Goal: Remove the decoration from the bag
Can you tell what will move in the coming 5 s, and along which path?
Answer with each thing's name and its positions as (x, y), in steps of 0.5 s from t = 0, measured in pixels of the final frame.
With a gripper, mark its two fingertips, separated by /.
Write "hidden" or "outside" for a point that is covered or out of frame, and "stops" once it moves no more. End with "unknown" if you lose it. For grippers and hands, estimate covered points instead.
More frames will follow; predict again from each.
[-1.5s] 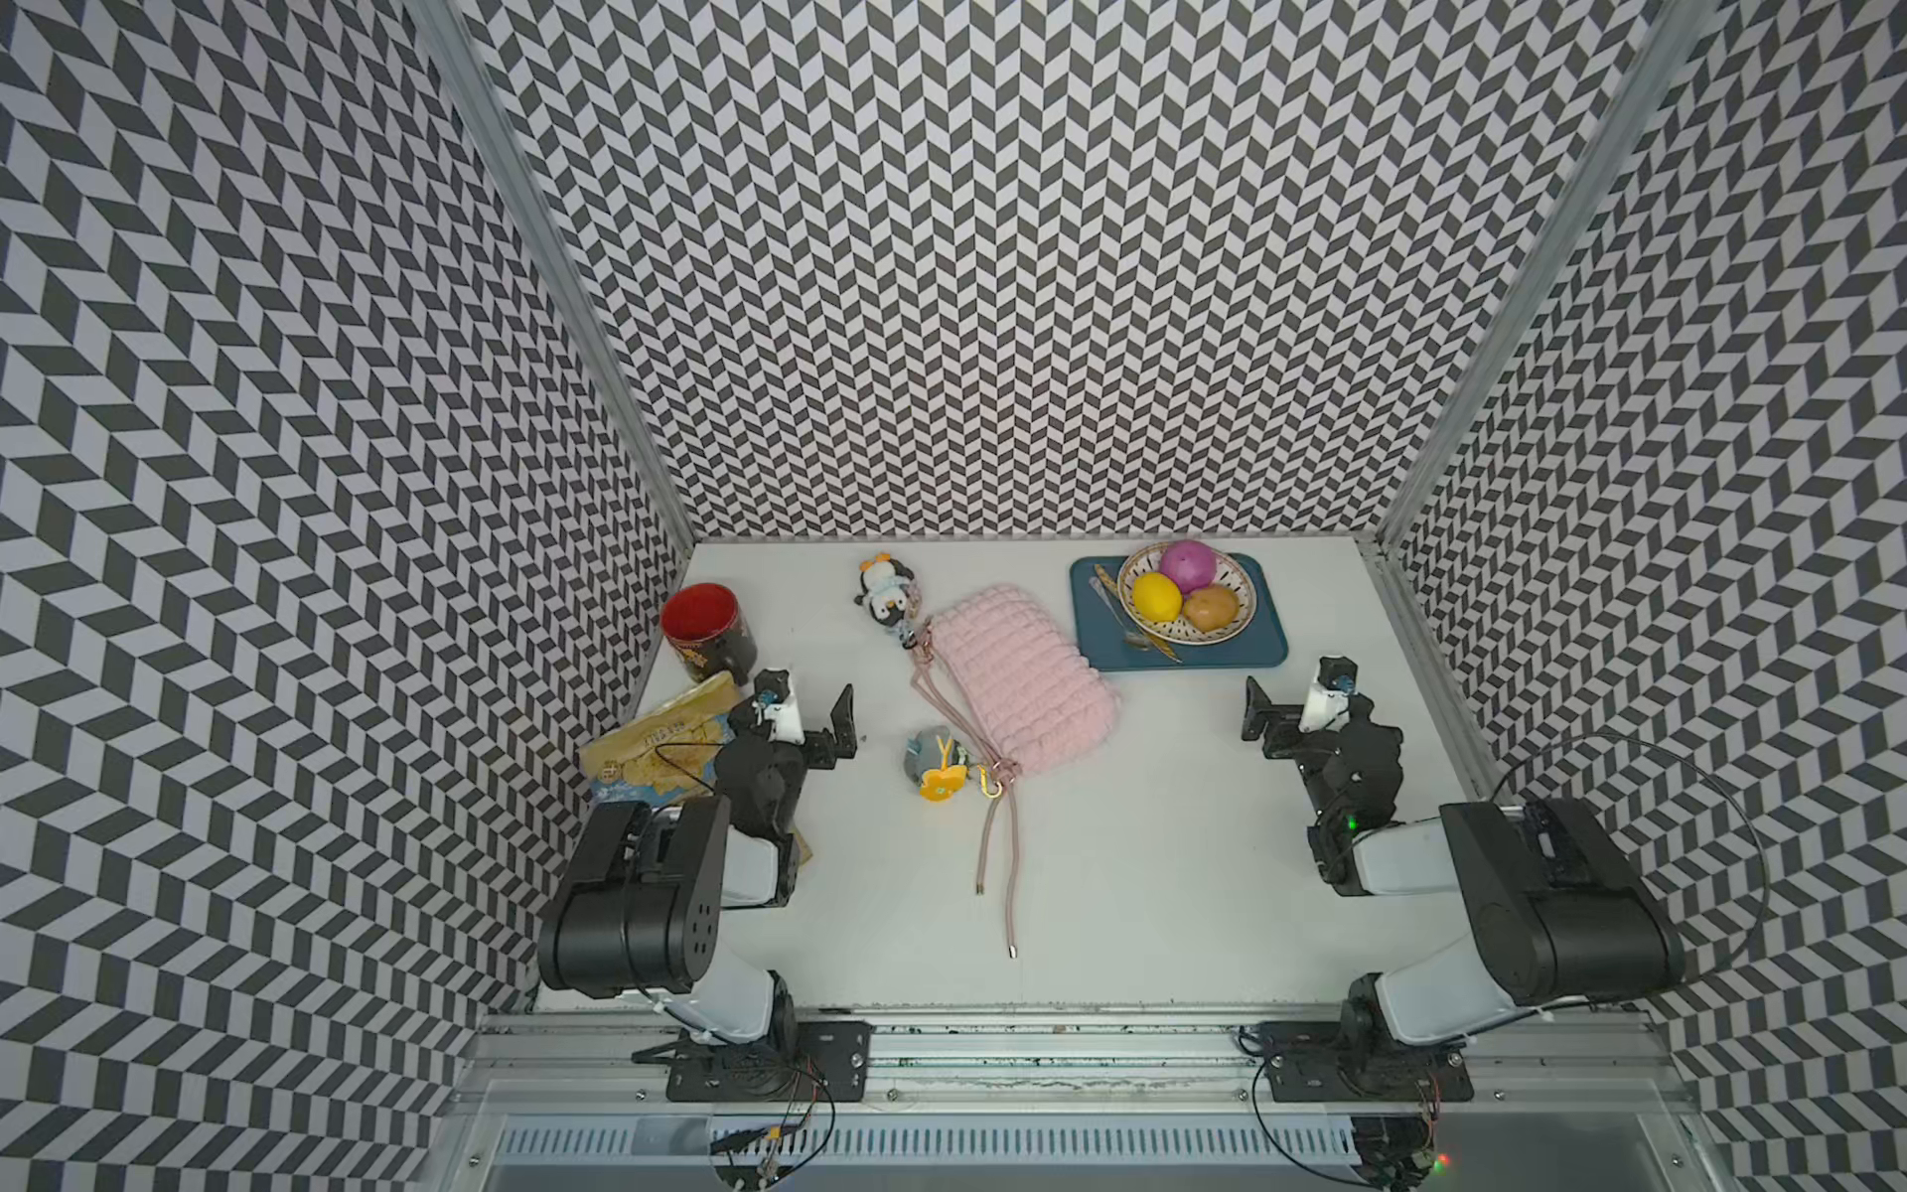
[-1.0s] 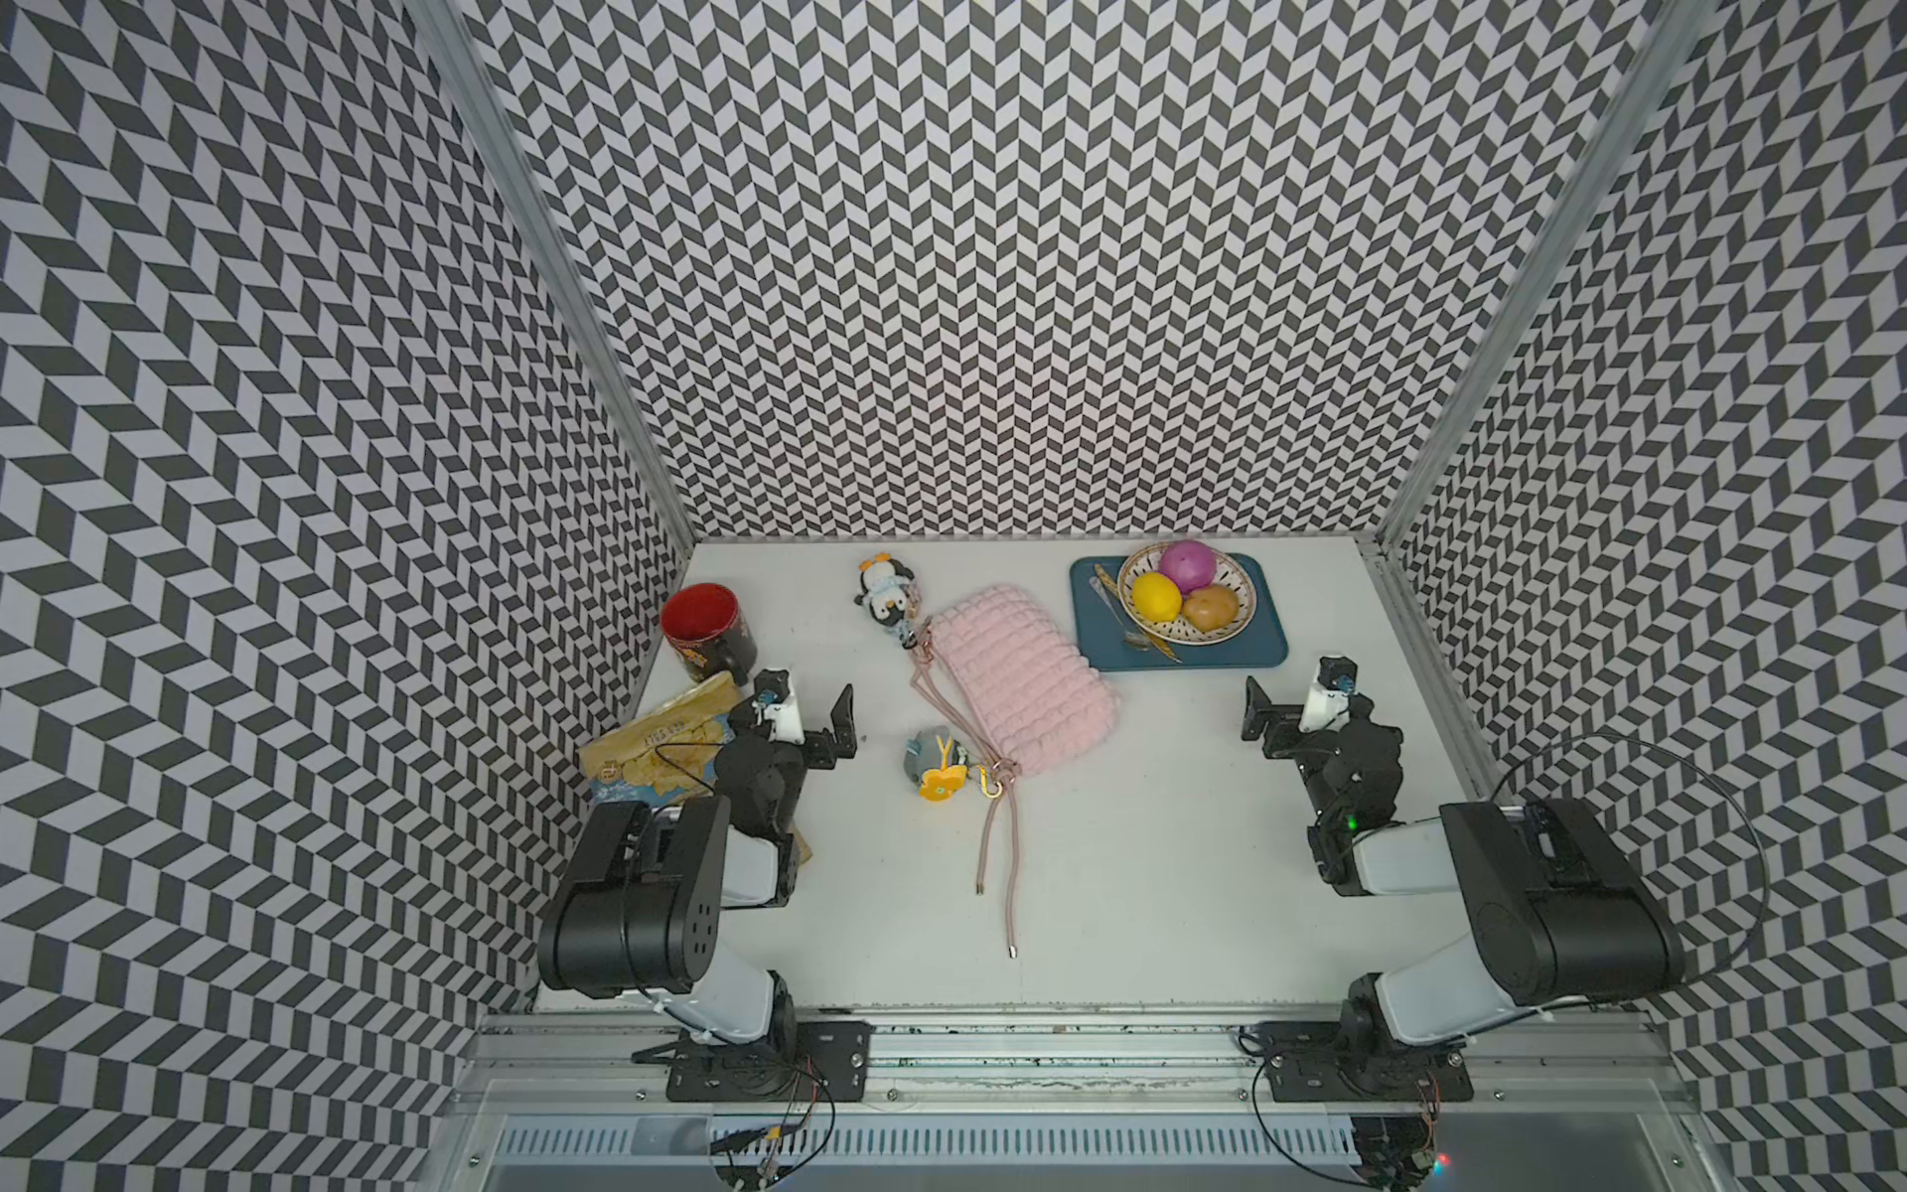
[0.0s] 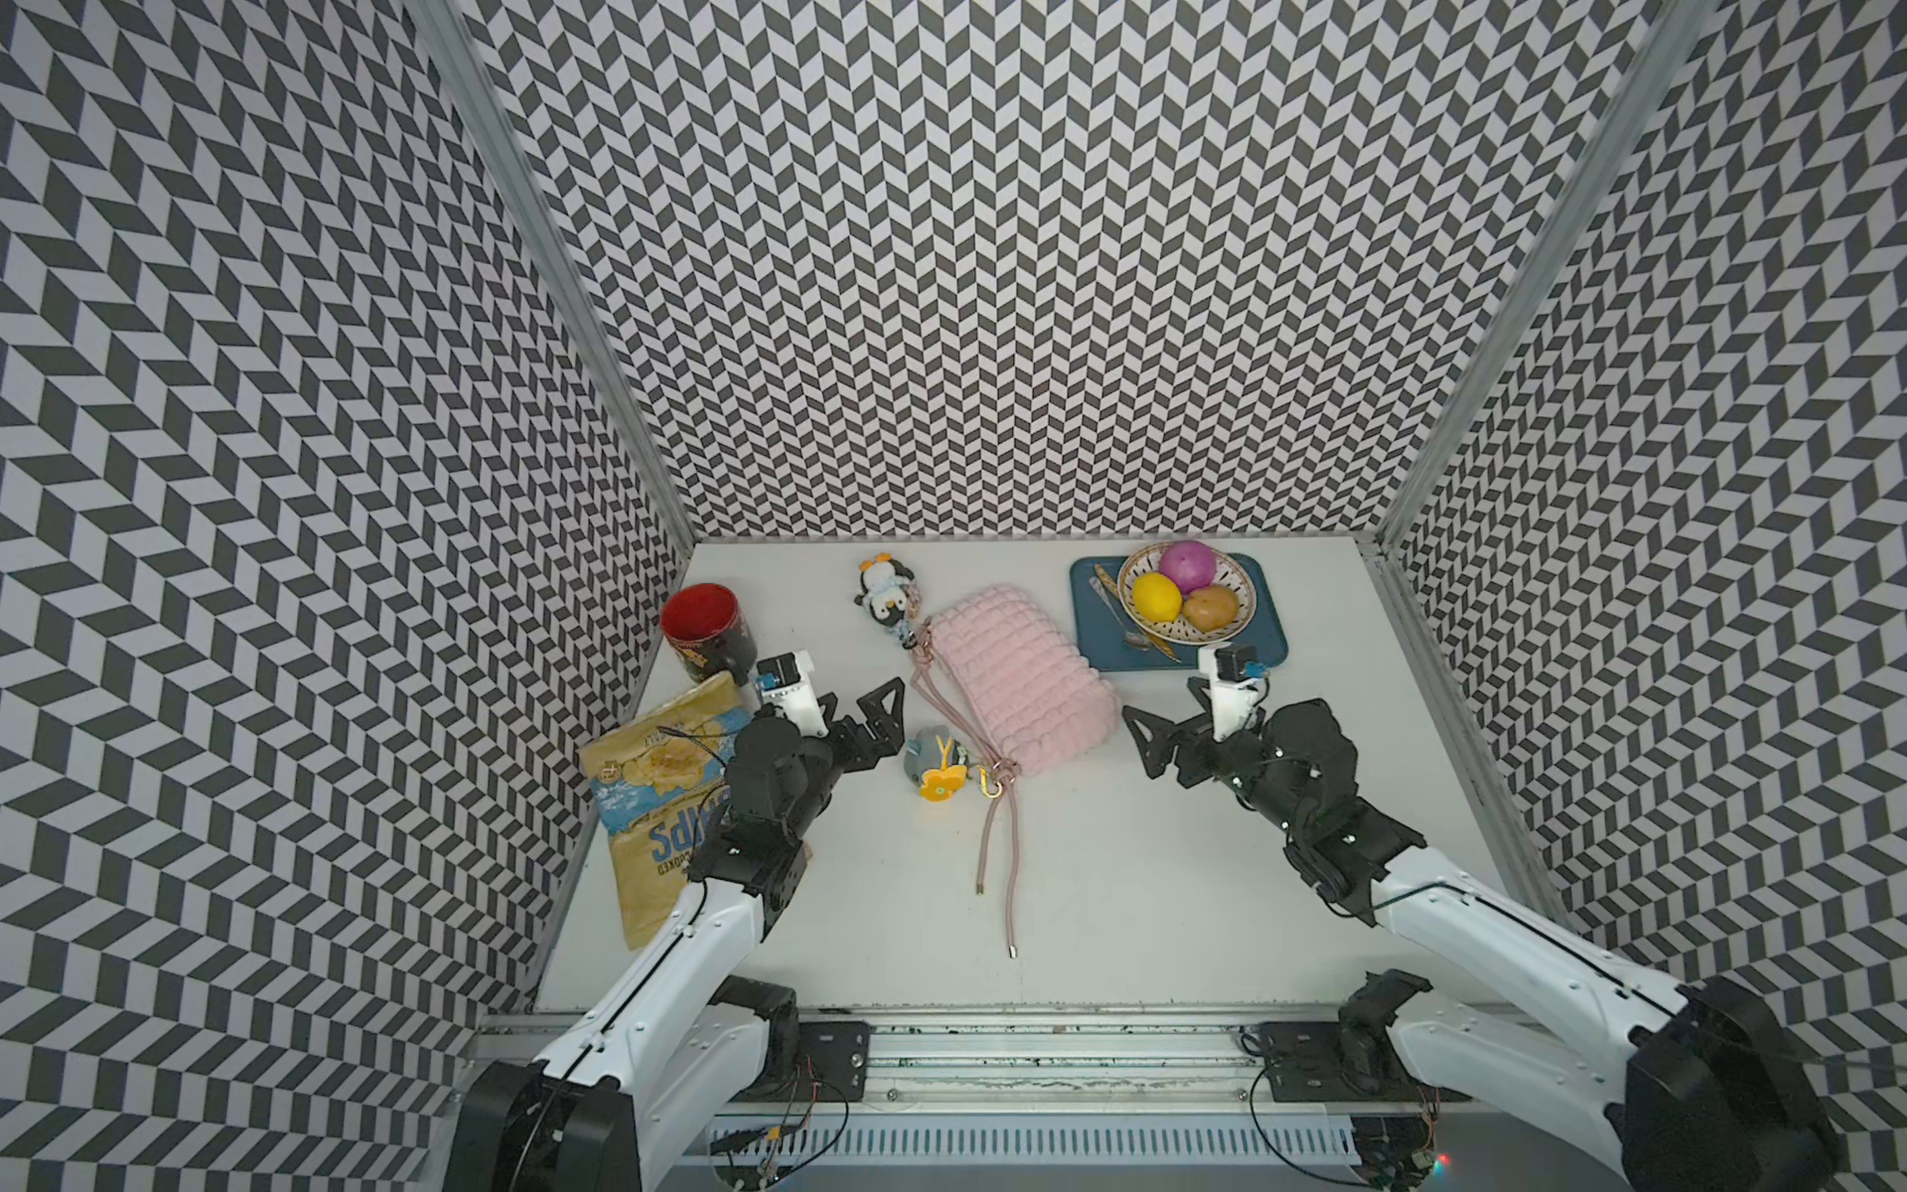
grey plush charm with yellow feet: (942, 766) (942, 766) (942, 766) (942, 766) (954, 768) (1091, 796) (1064, 811) (1043, 808) (1044, 797) (1082, 742) (1082, 732)
black and white penguin charm: (885, 590) (885, 590) (885, 590) (885, 590) (890, 595) (906, 632) (918, 659) (918, 662) (918, 662) hidden (911, 775)
robot's left gripper: (831, 697)/(895, 683) (862, 703)/(924, 689) (868, 695)/(931, 683) (870, 698)/(933, 687) (890, 672)/(955, 673) (956, 645)/(1011, 703) (1024, 689)/(1049, 772) (1059, 701)/(1067, 747) (1069, 717)/(1071, 729) (1074, 662)/(1081, 672) (1049, 685)/(1058, 692)
robot's right gripper: (1125, 709)/(1187, 684) (1007, 758)/(1064, 715) (1030, 781)/(1059, 727) (1027, 767)/(1045, 722) (1043, 744)/(1046, 740) (1085, 718)/(1088, 714) (1091, 731)/(1093, 728) (1083, 743)/(1085, 739) (1086, 742)/(1100, 714) (1142, 710)/(1176, 676) (1063, 764)/(1092, 733)

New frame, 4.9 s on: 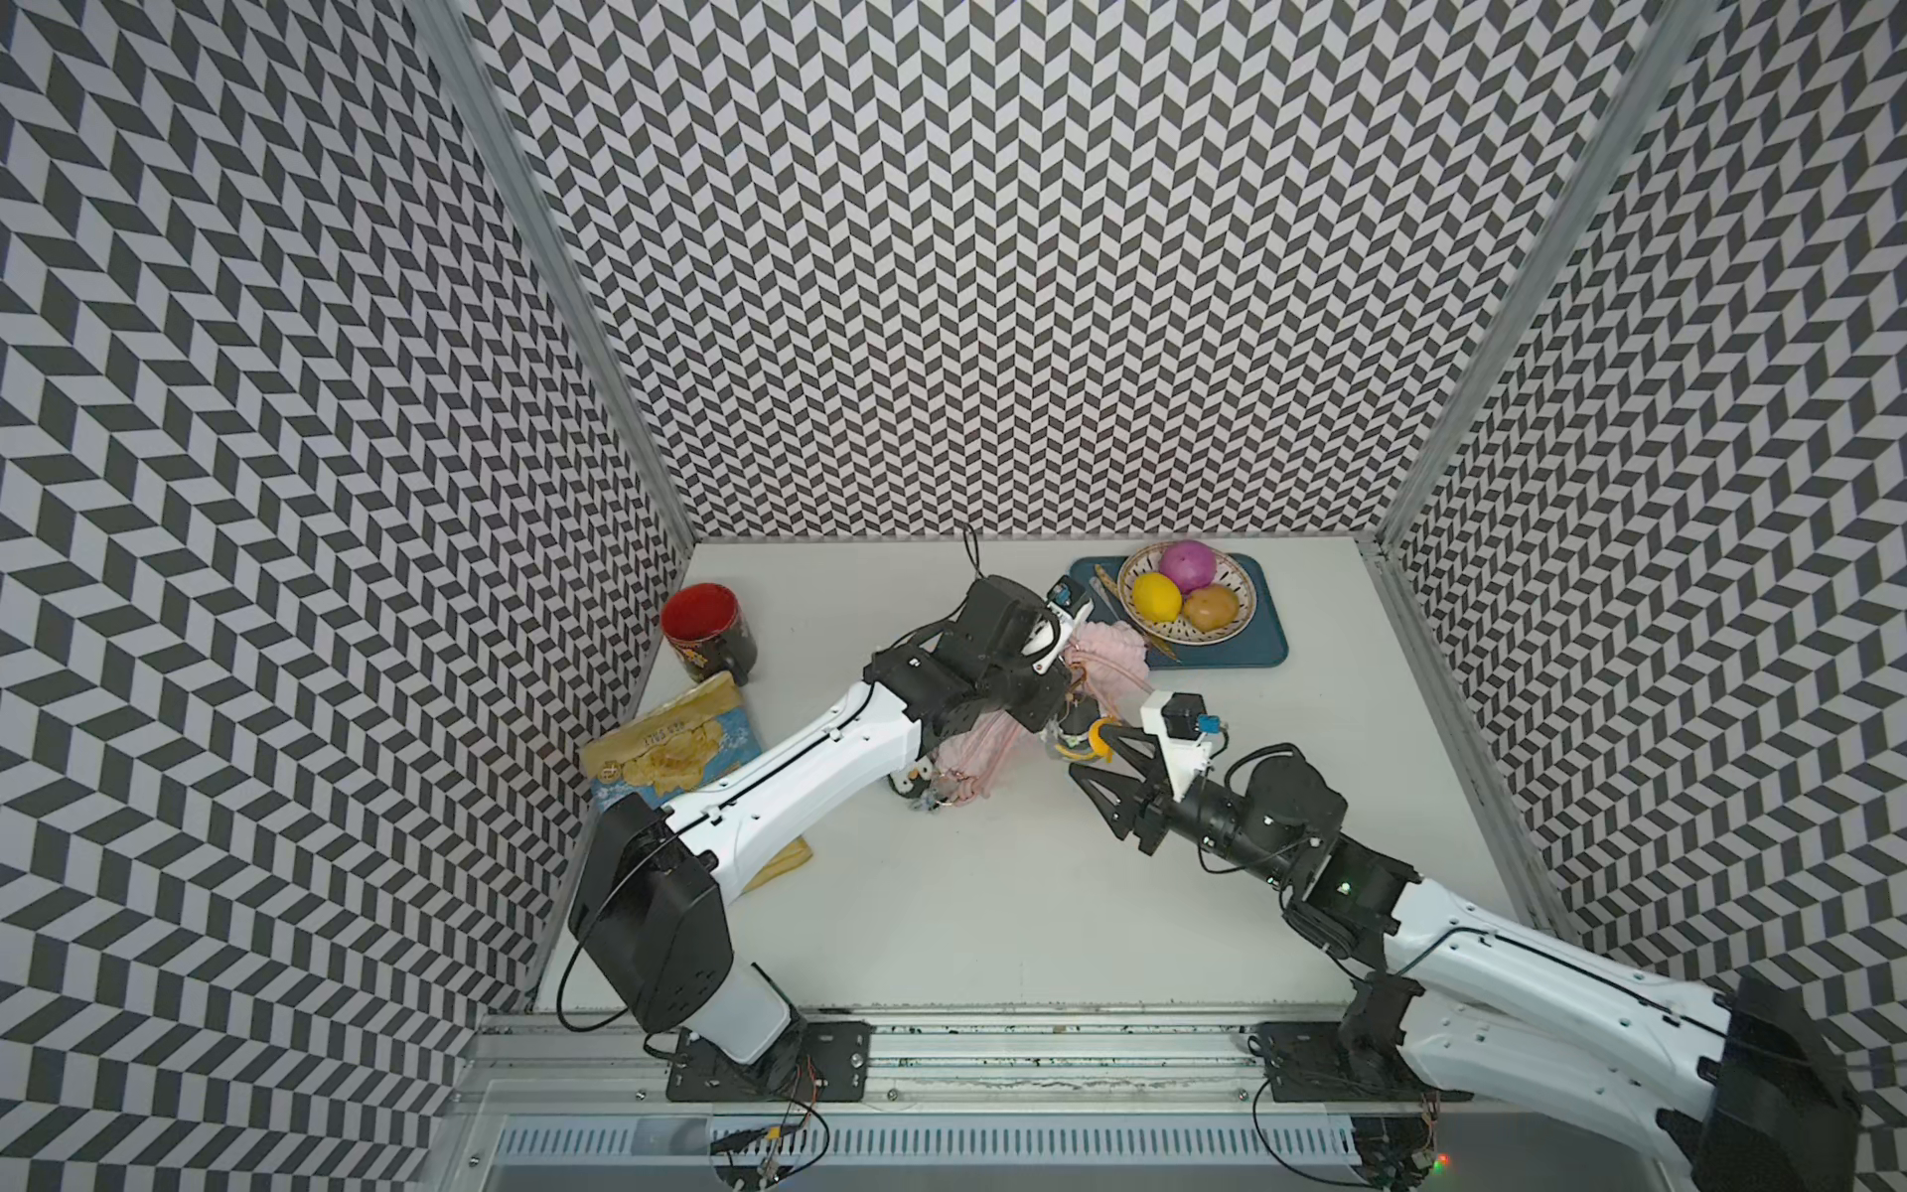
black and white penguin charm: (912, 772) (907, 786) (903, 799) (900, 808) stops
robot's left gripper: (1053, 669)/(1063, 676) (1052, 698)/(1062, 705) stops
robot's right gripper: (1072, 764)/(1100, 732) (1060, 744)/(1091, 723) (1067, 725)/(1092, 711) (1080, 711)/(1100, 701) (1068, 722)/(1092, 708) (1067, 723)/(1090, 710) (1074, 715)/(1088, 708) (1079, 714)/(1106, 703) (1081, 735)/(1118, 719) (1066, 724)/(1102, 710) (1073, 710)/(1101, 701)

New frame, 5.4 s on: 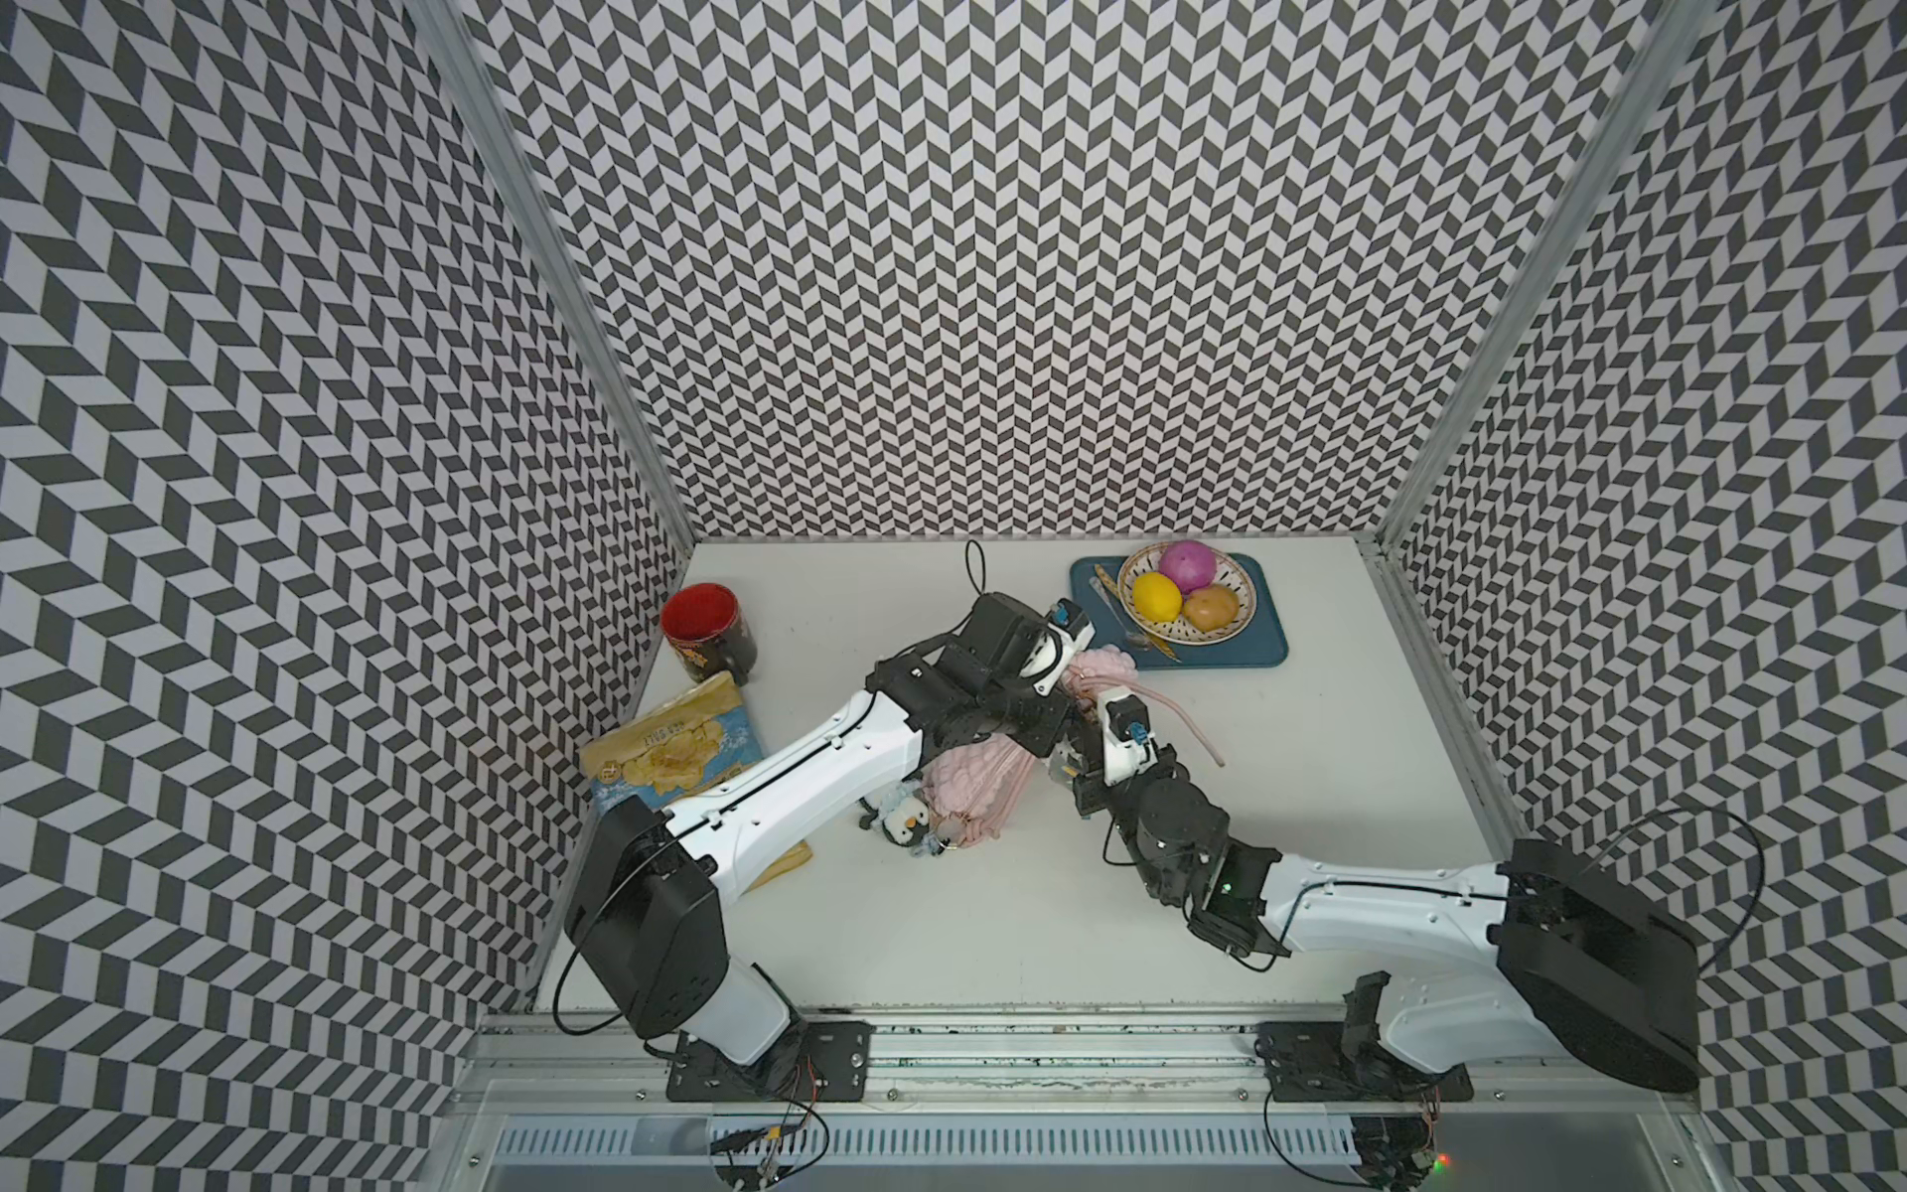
grey plush charm with yellow feet: (1085, 763) (1089, 761) (1094, 760) (1097, 764) (1097, 769) (1097, 769) (1100, 769) (1108, 767) (1115, 762) stops
robot's right gripper: (1079, 709)/(1099, 703) (1084, 711)/(1117, 700) (1089, 709)/(1129, 695) (1094, 714)/(1133, 697) (1094, 720)/(1133, 701) (1087, 723)/(1122, 702) (1089, 713)/(1115, 698) (1104, 710)/(1121, 700) (1108, 709)/(1124, 700) stops

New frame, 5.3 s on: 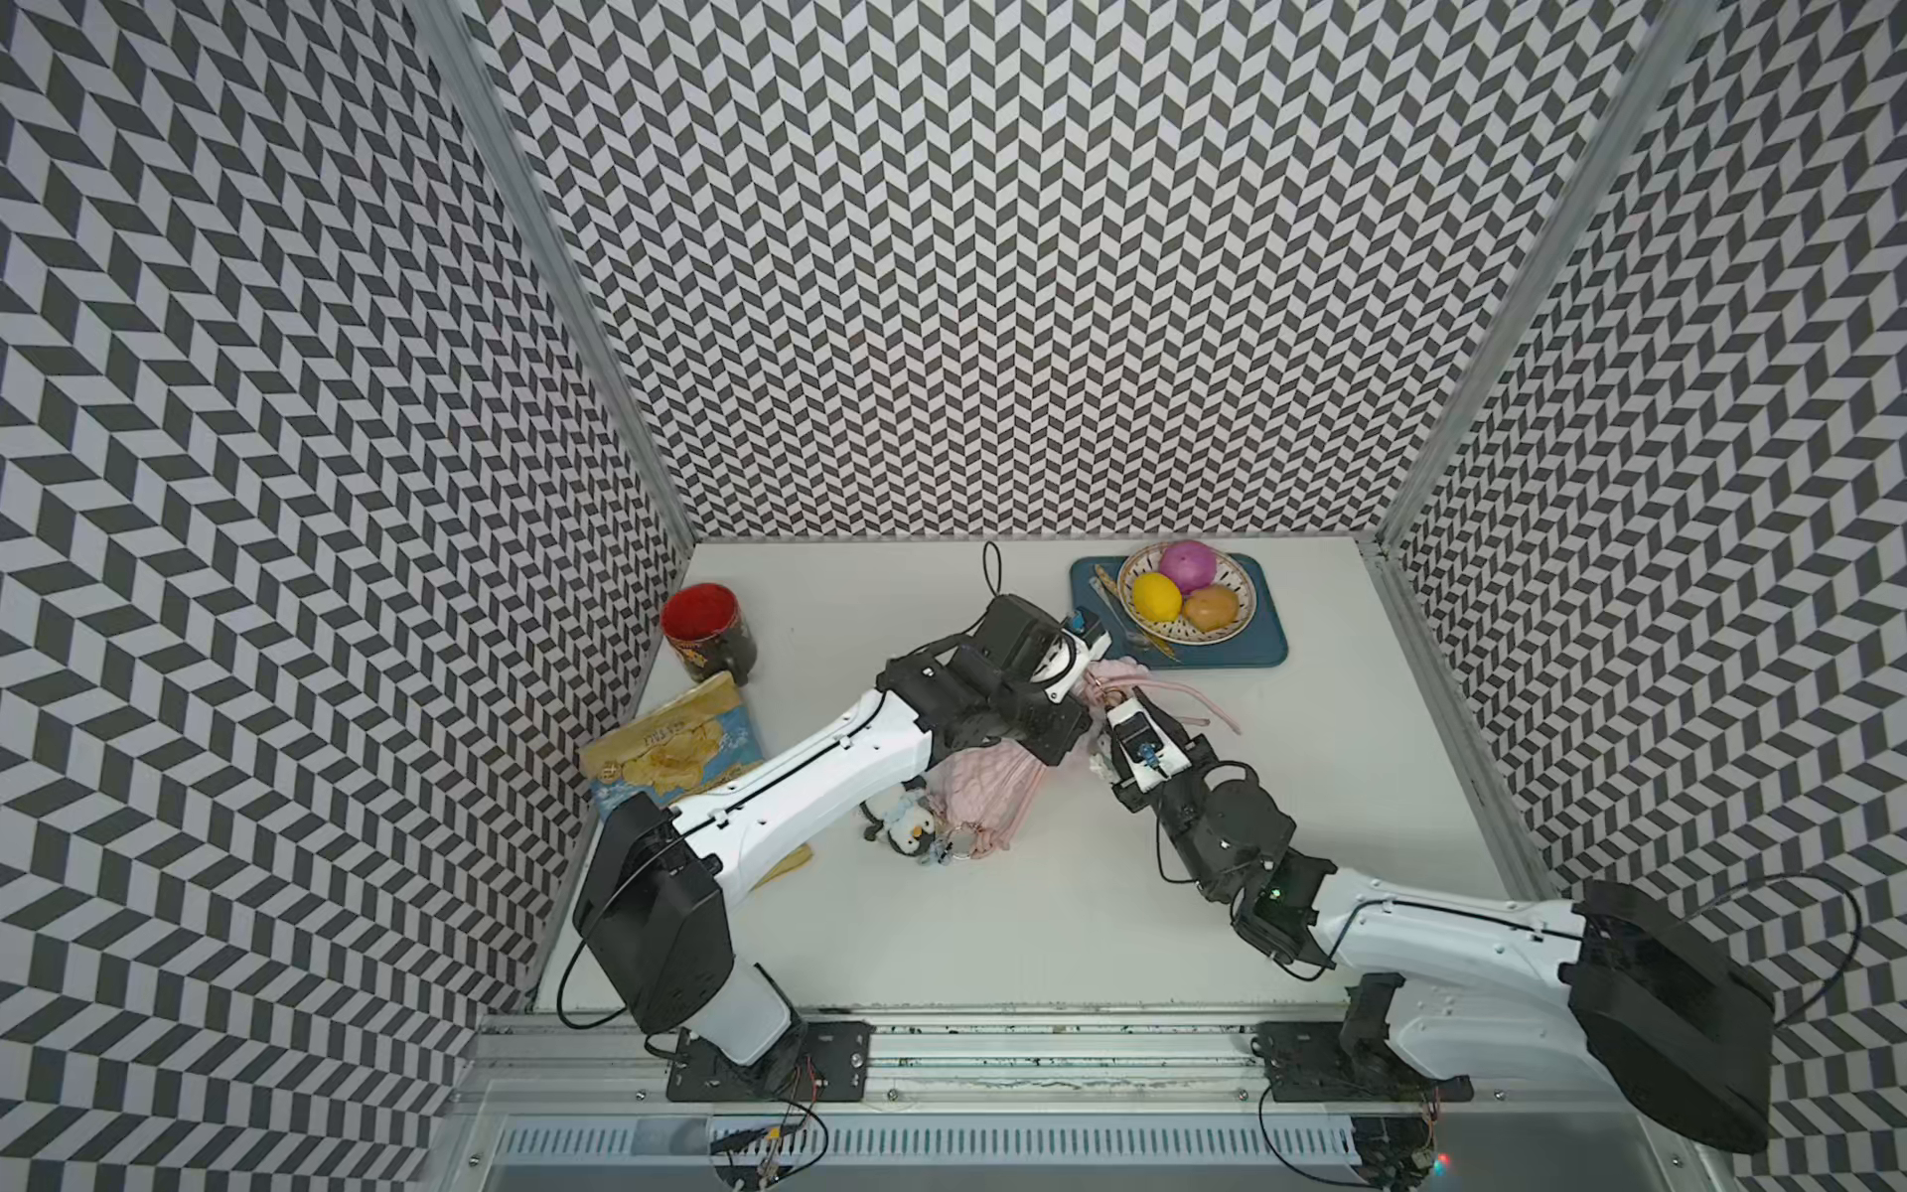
robot's right gripper: (1110, 706)/(1135, 691) (1105, 707)/(1124, 693) (1107, 706)/(1120, 696) (1110, 704)/(1121, 696) (1112, 700)/(1119, 695) (1115, 694)/(1119, 691) (1116, 688)/(1119, 686) (1111, 680)/(1115, 678) (1114, 676)/(1117, 675) (1124, 702)/(1132, 698) (1126, 738)/(1136, 733)

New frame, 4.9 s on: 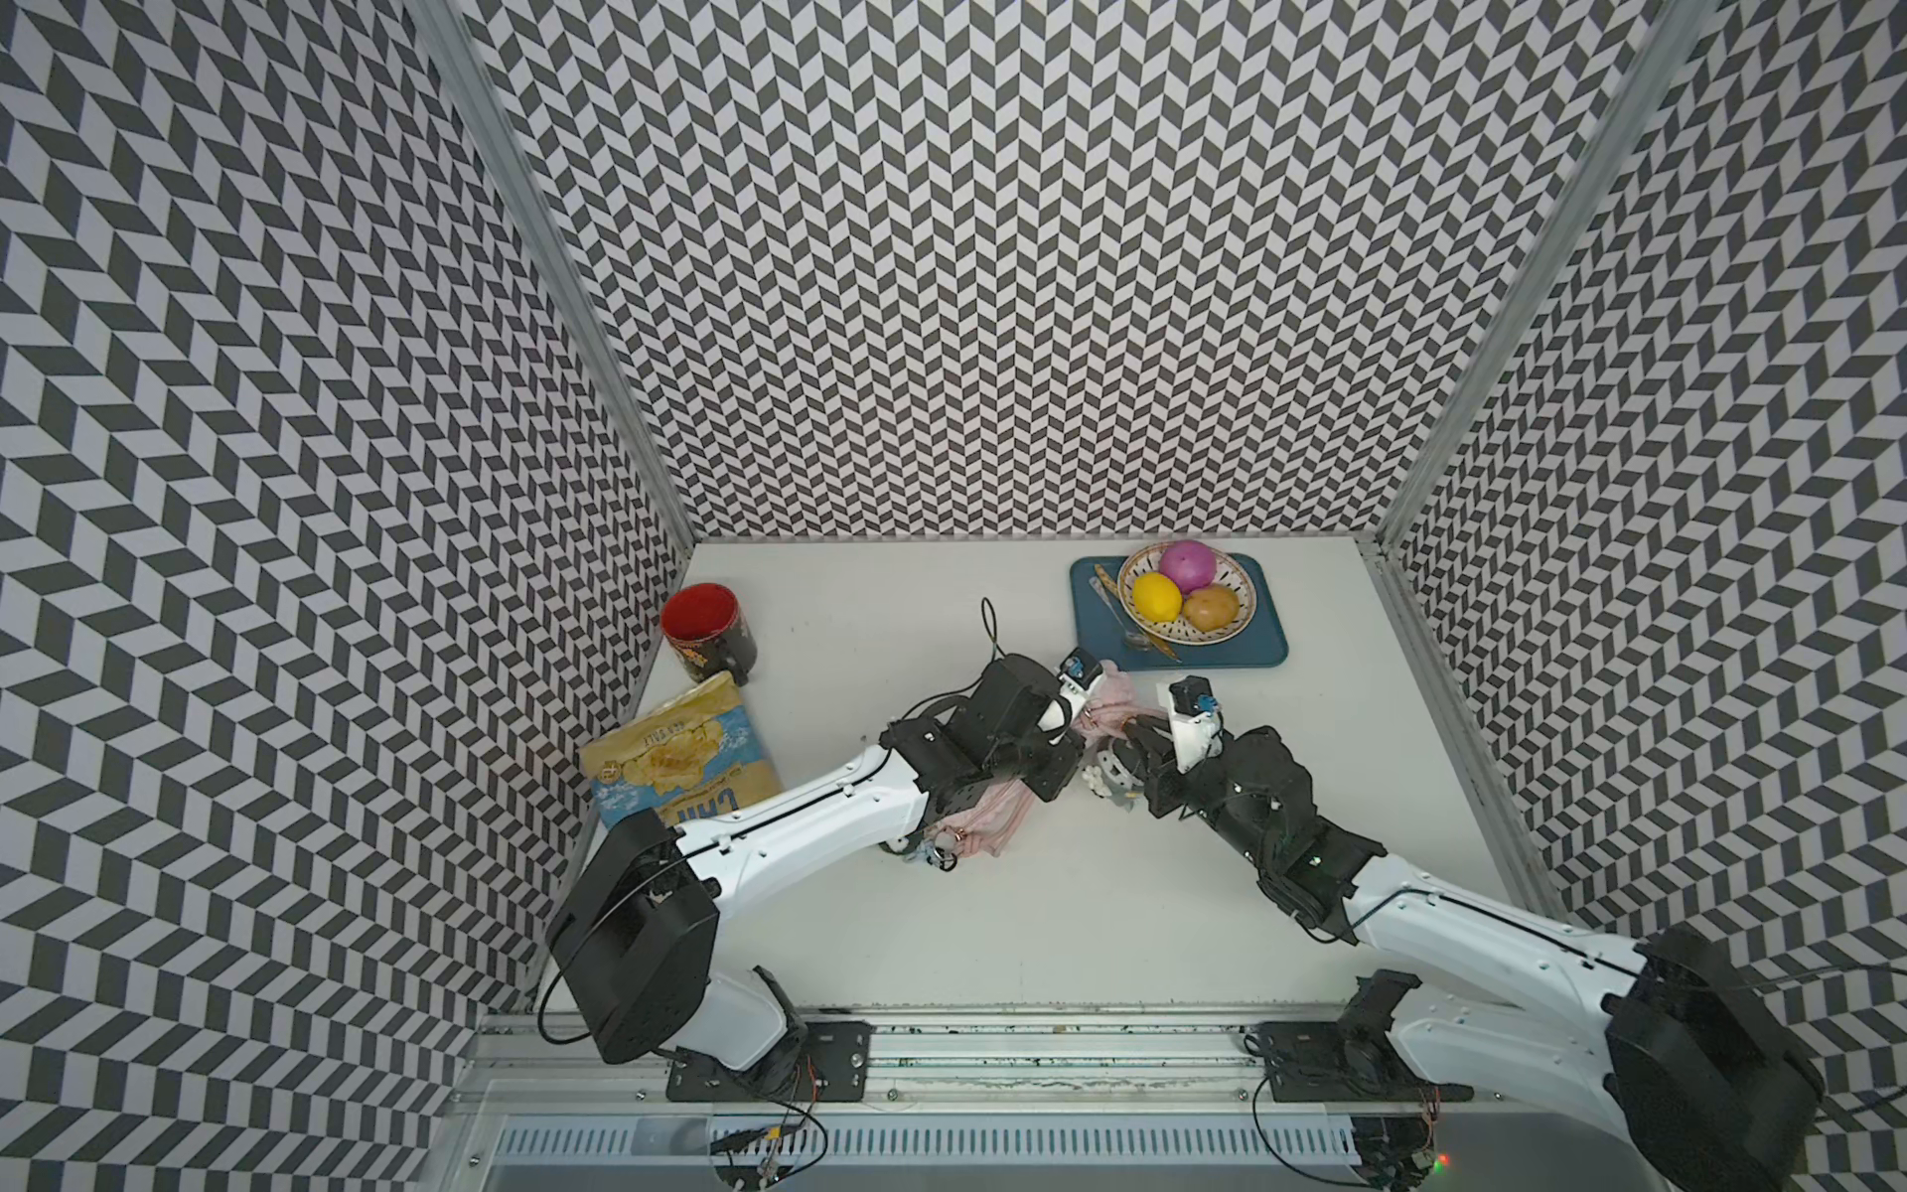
grey plush charm with yellow feet: (1120, 772) (1144, 828) (1146, 837) (1131, 814) (1141, 766) stops
robot's left gripper: (1071, 733)/(1079, 740) (1063, 732)/(1071, 739) (1062, 734)/(1070, 741) (1059, 733)/(1068, 740) (1058, 732)/(1067, 739) (1068, 736)/(1076, 742) (1085, 704)/(1093, 710) (1077, 731)/(1084, 739) (1070, 729)/(1084, 750) (973, 715)/(1037, 771) (921, 785)/(987, 807)
robot's right gripper: (1125, 727)/(1135, 722) (1129, 776)/(1140, 770) (1134, 803)/(1147, 797) (1132, 780)/(1144, 775) (1121, 746)/(1133, 741) (1111, 757)/(1137, 739) (1086, 788)/(1118, 753) (1104, 740)/(1143, 697) (1090, 723)/(1095, 714) (1090, 707)/(1091, 705) (1086, 700)/(1087, 699)

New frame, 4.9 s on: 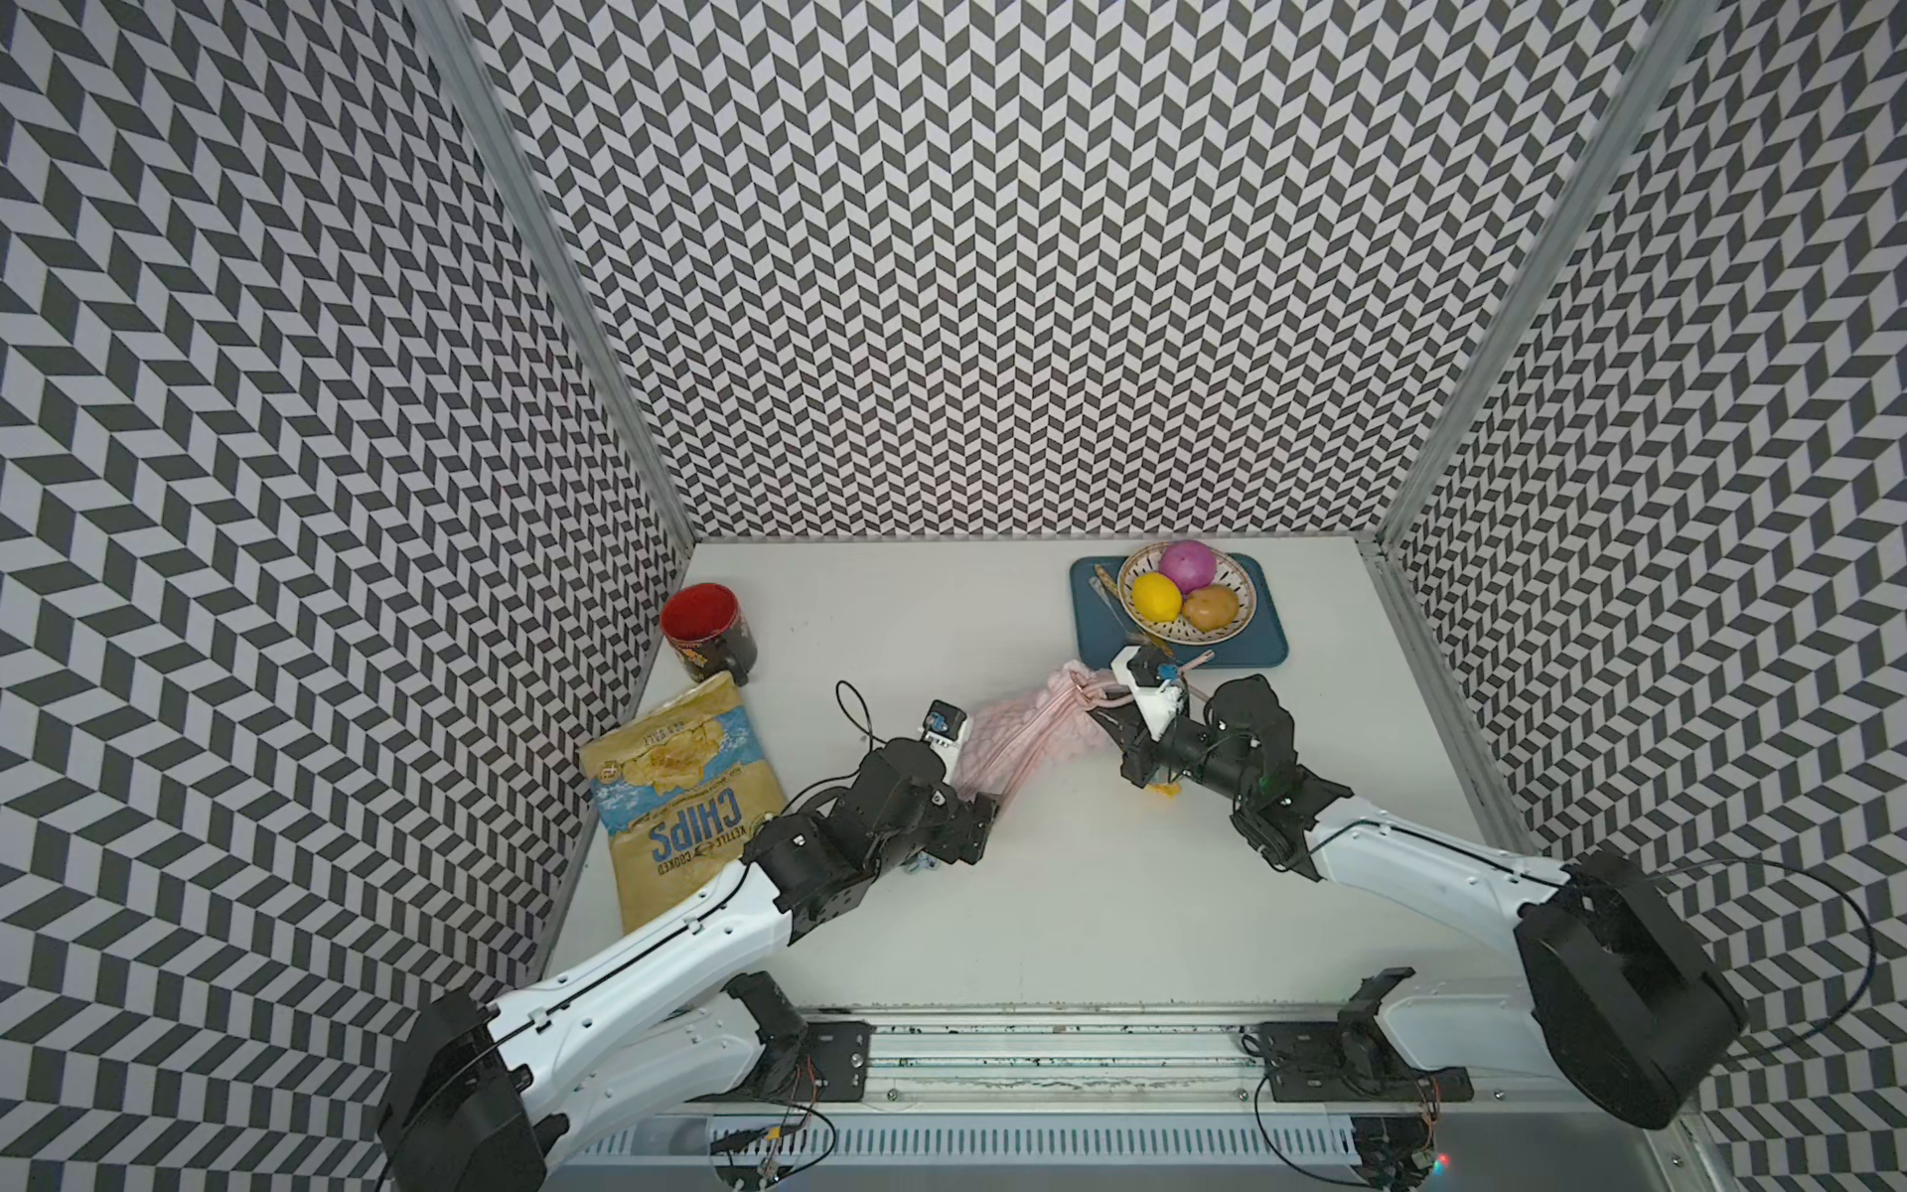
pink fluffy bag: (1019, 739) (1017, 739) (1016, 739) (1016, 727) (1020, 688) (1015, 690) (998, 706) stops
black and white penguin charm: (894, 840) hidden hidden hidden (1025, 757) (975, 764) (936, 769) (936, 772) (942, 775) (950, 782) (955, 796)
robot's left gripper: (930, 771)/(996, 800) (907, 810)/(957, 812) (941, 816)/(965, 817) (957, 812)/(960, 812) (979, 722)/(981, 721) (929, 691)/(930, 690) (902, 690)/(903, 688) (903, 696)/(904, 694) (910, 700)/(912, 698) (918, 711)/(920, 709) (909, 706)/(930, 696)
robot's right gripper: (1085, 702)/(1087, 701) (1089, 696)/(1090, 695) (1087, 696)/(1089, 694) (1084, 690)/(1086, 689) (1055, 686)/(1079, 662) (1061, 734)/(1085, 704) (1081, 781)/(1100, 747) (998, 776)/(1016, 723) (953, 737)/(966, 682) (950, 716)/(953, 691) (956, 720)/(957, 714)

